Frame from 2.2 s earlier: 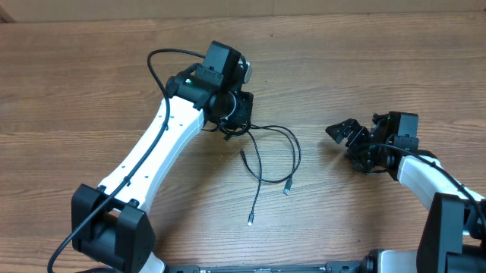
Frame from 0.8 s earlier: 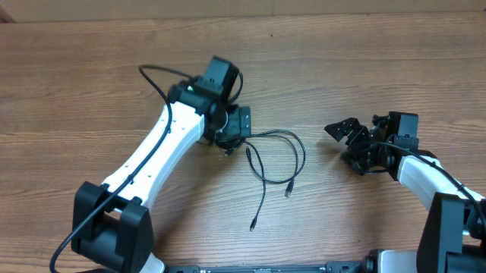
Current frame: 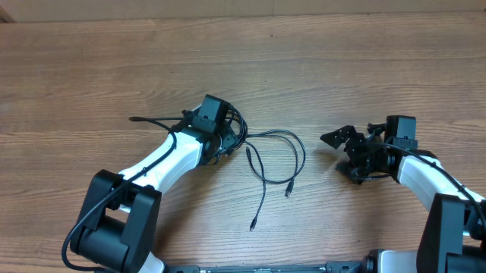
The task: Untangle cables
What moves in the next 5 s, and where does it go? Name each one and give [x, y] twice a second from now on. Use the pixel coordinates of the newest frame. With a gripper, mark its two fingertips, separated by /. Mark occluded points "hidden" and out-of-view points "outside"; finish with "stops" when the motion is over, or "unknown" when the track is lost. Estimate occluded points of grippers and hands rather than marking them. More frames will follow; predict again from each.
robot's left gripper: [211, 150]/[229, 138] [219, 147]/[224, 144] [223, 143]/[223, 143] [237, 145]/[238, 145] [235, 137]/[252, 142] [236, 121]/[250, 125] [242, 128]/[256, 130] [253, 124]/[253, 124] [247, 116]/[247, 116] stops
robot's right gripper: [322, 139]/[337, 164] [315, 144]/[331, 167] [293, 126]/[312, 138] [276, 135]/[300, 142] [276, 135]/[301, 141] [284, 134]/[310, 146] [285, 134]/[311, 148] [287, 146]/[314, 161] [284, 147]/[310, 163] stops

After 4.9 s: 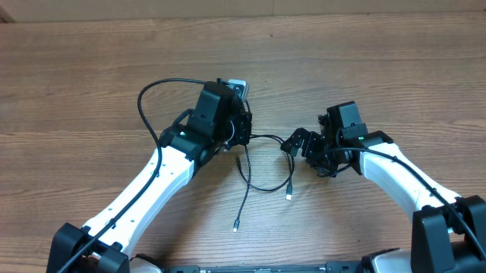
tangled black cables: [249, 146] [250, 152] [251, 159] [252, 157] stops
robot's left gripper: [246, 119]/[246, 119] [243, 126]/[243, 126] [241, 132]/[241, 131] [234, 128]/[235, 127] [235, 121]/[236, 121] [212, 123]/[230, 103] [189, 119]/[222, 106] [199, 110]/[226, 126] [215, 104]/[237, 123] [220, 101]/[240, 122] [222, 101]/[238, 122]
robot's right gripper: [283, 148]/[309, 163] [283, 148]/[309, 163] [290, 145]/[318, 160] [270, 144]/[290, 160] [253, 150]/[270, 171] [261, 150]/[281, 172] [266, 155]/[290, 178] stops

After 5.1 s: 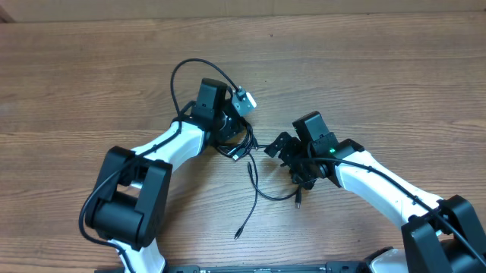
tangled black cables: [251, 155] [251, 155] [251, 154] [252, 153] [257, 147] [261, 136] [261, 131] [261, 127] [256, 130] [253, 144] [252, 153]
robot's left gripper: [223, 102]/[237, 123] [228, 101]/[237, 120] [231, 104]/[239, 121] [236, 107]/[239, 117] [240, 103]/[240, 103] [232, 92]/[232, 92] [233, 92]/[234, 92] [232, 96]/[233, 96] [224, 105]/[224, 105] [209, 129]/[212, 128] [205, 139]/[232, 139]
robot's right gripper: [268, 151]/[292, 174] [268, 151]/[292, 174] [268, 151]/[292, 174] [267, 151]/[292, 174] [267, 151]/[292, 174] [268, 152]/[293, 175] [261, 146]/[285, 166] [249, 144]/[272, 162] [245, 138]/[262, 164] [258, 145]/[274, 172] [276, 149]/[295, 172]

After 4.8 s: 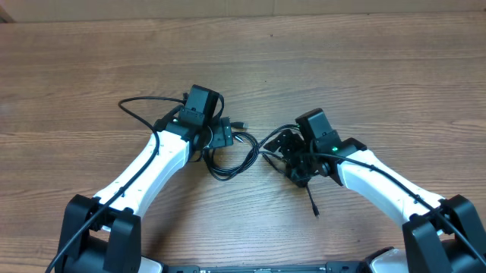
robot's left gripper: [196, 140]/[226, 134] [226, 137]/[249, 148] [228, 136]/[254, 142] [237, 141]/[250, 141] [198, 143]/[232, 143] [186, 138]/[219, 142] [193, 136]/[217, 141] [195, 133]/[219, 138] [190, 128]/[196, 128] [202, 128]/[213, 130] [203, 124]/[215, 127]
robot's right gripper: [268, 148]/[286, 172] [293, 150]/[313, 174] [293, 153]/[318, 172] [292, 149]/[318, 168] [293, 152]/[320, 171] stops

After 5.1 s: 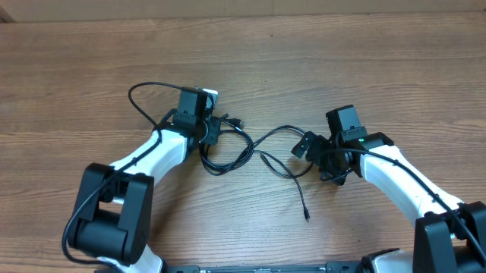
tangled black cables: [247, 152] [247, 153] [250, 147] [253, 142] [254, 141] [255, 144] [254, 144] [251, 140] [255, 138] [253, 138] [250, 139]
robot's left gripper: [203, 125]/[215, 128] [208, 129]/[208, 129] [208, 115]/[208, 115] [222, 112]/[222, 112] [220, 111]/[220, 111] [207, 109]/[208, 109] [187, 116]/[187, 116] [201, 117]/[201, 117] [215, 130]/[215, 130] [214, 129]/[214, 128] [210, 120]/[210, 120]
robot's right gripper: [295, 152]/[322, 171] [294, 155]/[322, 174] [274, 162]/[304, 176] [255, 159]/[283, 172] [245, 148]/[270, 161] [267, 171]/[298, 184] [284, 179]/[317, 191] [250, 156]/[279, 166] [245, 161]/[274, 169] [248, 160]/[277, 172] [249, 163]/[277, 175]

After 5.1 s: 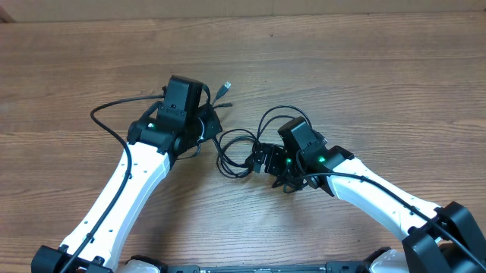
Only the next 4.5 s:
tangled black cables: [250, 139] [247, 143] [245, 147] [248, 147] [252, 147] stops
robot's left gripper: [210, 125]/[210, 124] [207, 135]/[208, 135] [199, 137]/[199, 137] [205, 140]/[206, 140] [219, 139]/[219, 139] [217, 136]/[217, 136] stops
robot's right gripper: [248, 163]/[277, 176] [246, 164]/[274, 178] [251, 162]/[279, 176] [260, 159]/[285, 169] [270, 156]/[298, 162] [268, 164]/[296, 169] [263, 161]/[292, 165] [259, 152]/[286, 155] [268, 153]/[291, 156] [265, 156]/[290, 157]

